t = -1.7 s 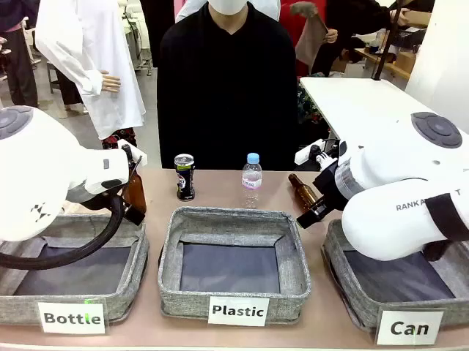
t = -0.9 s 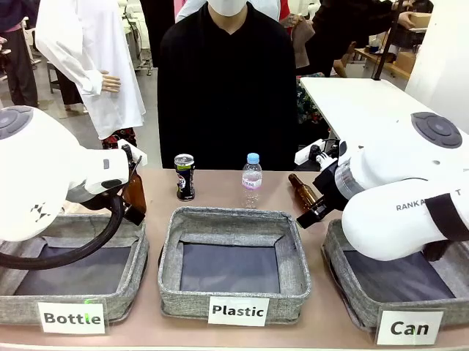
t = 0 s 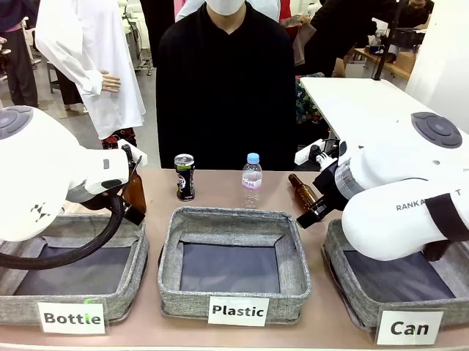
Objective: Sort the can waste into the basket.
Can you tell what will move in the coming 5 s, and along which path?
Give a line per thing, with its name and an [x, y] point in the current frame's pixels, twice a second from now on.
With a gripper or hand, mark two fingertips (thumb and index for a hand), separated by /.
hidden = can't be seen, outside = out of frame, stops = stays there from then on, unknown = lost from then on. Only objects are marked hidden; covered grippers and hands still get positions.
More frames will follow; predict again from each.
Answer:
large clear plastic bottle: hidden hidden [75, 186] [75, 186] [75, 186] [75, 186] [75, 186] [75, 186] [74, 186] [73, 163] [134, 127]
hand on the left: outside outside outside outside outside outside [174, 149]/[164, 154] [133, 157]/[107, 160] [100, 175]/[62, 174] [98, 162]/[58, 158] [142, 134]/[111, 130]
robot's left gripper: [139, 222]/[113, 205] [165, 184]/[139, 172] [41, 110]/[40, 123] outside outside outside stops
robot's right gripper: [323, 205]/[298, 222] [323, 175]/[295, 186] [390, 135]/[382, 116] outside outside outside [424, 181]/[405, 174] [406, 188]/[388, 187] [419, 165]/[401, 164] [400, 171]/[388, 180] [379, 185]/[369, 195]

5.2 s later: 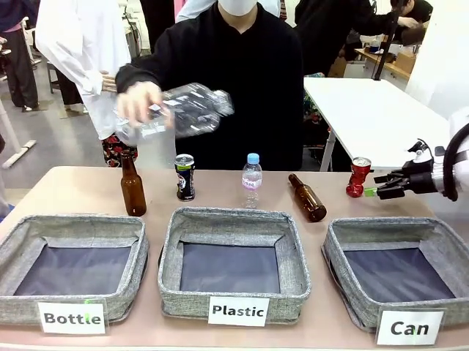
large clear plastic bottle: [174, 113] [218, 218] [235, 257] stops
small water bottle with blue cap: [251, 182] [251, 182] [251, 182] [251, 182] [251, 182] [251, 182] [251, 182] [251, 182] [250, 181] [250, 168] [234, 225]
crushed red can: [358, 177] [358, 177] [358, 177] [358, 175] [360, 171] [377, 175] [394, 178] [394, 178] [395, 165] [408, 205] [419, 229]
hand on the left: [171, 124]/[146, 121] [219, 213]/[210, 224] [233, 165]/[234, 174] [220, 97]/[222, 101] [200, 140]/[198, 145] [198, 141]/[196, 147] [196, 143]/[195, 148] [209, 143]/[207, 149] [210, 144]/[208, 150] [210, 146]/[208, 152] [205, 148]/[203, 154]
hand on the right: outside outside outside outside outside outside outside [245, 159]/[259, 166] [238, 179]/[254, 180] [238, 175]/[252, 169] [237, 217]/[235, 228]
robot's right gripper: [374, 184]/[364, 194] [362, 181]/[355, 190] [354, 173]/[348, 179] [350, 175]/[346, 179] [351, 170]/[349, 171] [372, 168]/[371, 170] [373, 170]/[371, 171] [377, 177]/[376, 179] [380, 171]/[379, 173] [389, 207]/[392, 213] [406, 224]/[428, 253]

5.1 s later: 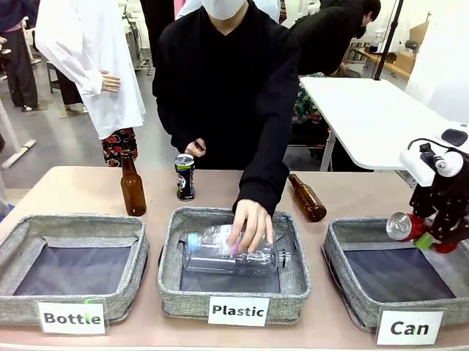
small water bottle with blue cap: [230, 240] [231, 267] [232, 284] stops
crushed red can: [421, 233] [397, 254] [382, 267] stops
brown glass bottle: [132, 185] [132, 185] [132, 185] [132, 185] [132, 185] [132, 185] [132, 185] [132, 185] [132, 185] [117, 166] [90, 219]
hand on the left: [204, 148]/[202, 154] [207, 150]/[205, 156] [209, 150]/[207, 156] [205, 149]/[203, 156] [200, 149]/[197, 155] [191, 150]/[184, 155] [169, 155]/[148, 154] [147, 159]/[112, 154] [144, 187]/[123, 193] [133, 173]/[111, 176] [106, 219]/[95, 235]
hand on the right: [237, 228]/[231, 244] [234, 180]/[235, 187] [233, 151]/[237, 153] outside outside outside outside outside outside outside outside
robot's left gripper: outside outside outside outside outside outside outside outside [51, 156]/[33, 169] outside outside
robot's right gripper: [405, 219]/[429, 251] [404, 209]/[419, 239] [398, 199]/[398, 217] [395, 175]/[395, 158] [395, 163]/[400, 137] stops

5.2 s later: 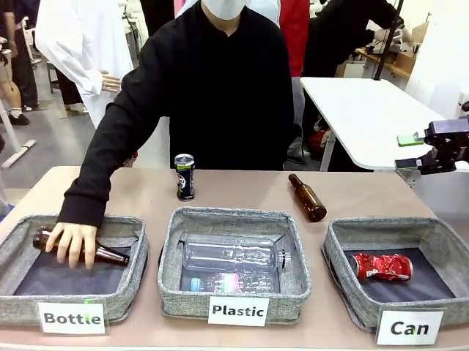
brown glass bottle: [79, 247] [79, 253] stops
brown glass bottle: [307, 198] [307, 198] [307, 198] [307, 198] [307, 198] [307, 198] [307, 198] [287, 180] [243, 138] [207, 118] [105, 147]
hand on the left: [94, 245]/[89, 267] [124, 181]/[121, 194] [141, 143]/[141, 151] outside outside outside outside outside [234, 143]/[242, 134] [208, 127]/[206, 122] [108, 137]/[94, 151]
hand on the right: outside outside outside outside outside outside [281, 174]/[294, 174] [277, 175]/[294, 181] [248, 130]/[248, 154] [247, 122]/[237, 137] [244, 141]/[240, 153]
robot's left gripper: outside outside outside outside [76, 163]/[63, 153] [75, 166]/[62, 156] [116, 179]/[118, 158] [138, 186]/[141, 166] [151, 186]/[154, 167] [147, 178]/[151, 160] outside/[3, 135]

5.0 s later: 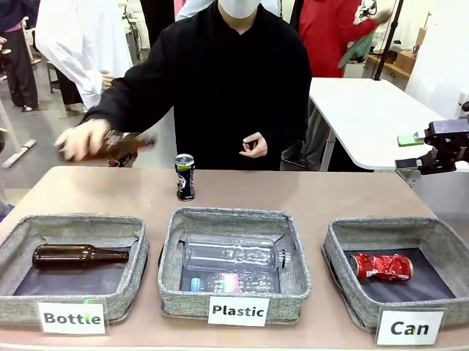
brown glass bottle: [105, 147] [57, 249] [61, 274] [59, 277] [59, 279] stops
hand on the left: [108, 137]/[94, 151] [62, 238]/[48, 259] [78, 225]/[66, 239] [135, 178]/[128, 184] outside outside outside outside outside outside outside
hand on the right: [244, 141]/[240, 153] [243, 142]/[241, 154] [242, 145]/[240, 156] [238, 152]/[237, 160] [236, 156]/[235, 162] [234, 157]/[234, 162] outside outside outside outside outside
robot's left gripper: outside/[3, 135] outside outside outside [83, 171]/[82, 150] [137, 186]/[137, 164] [140, 182]/[139, 161] [161, 175]/[162, 158] [172, 184]/[174, 169] [182, 189]/[184, 174] [192, 185]/[192, 183]

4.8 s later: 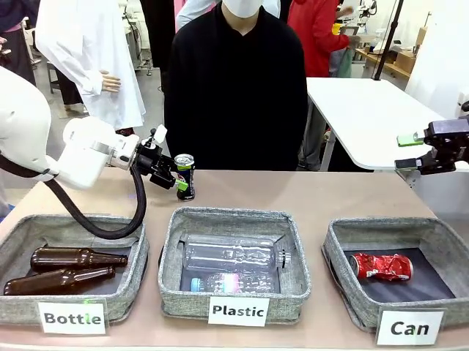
black and green soda can: [185, 178] [185, 177] [181, 174] [143, 170] [95, 170] [97, 185] [122, 199] [239, 216] [356, 232] [400, 235] [402, 238]
robot's left gripper: [188, 188]/[190, 178] [192, 186]/[193, 181] [192, 186]/[193, 180] [156, 167]/[160, 163] [83, 200]/[92, 195] [80, 224]/[88, 216] [125, 200]/[132, 191] [276, 190]/[277, 180] [407, 243]/[401, 234] [416, 257]/[410, 249] [416, 262]/[403, 245]
robot's right gripper: [395, 165]/[398, 141] [395, 165]/[398, 141] [395, 165]/[398, 141] [395, 166]/[398, 141] [395, 165]/[398, 141] [395, 165]/[398, 141] [411, 165]/[407, 143] outside outside outside outside

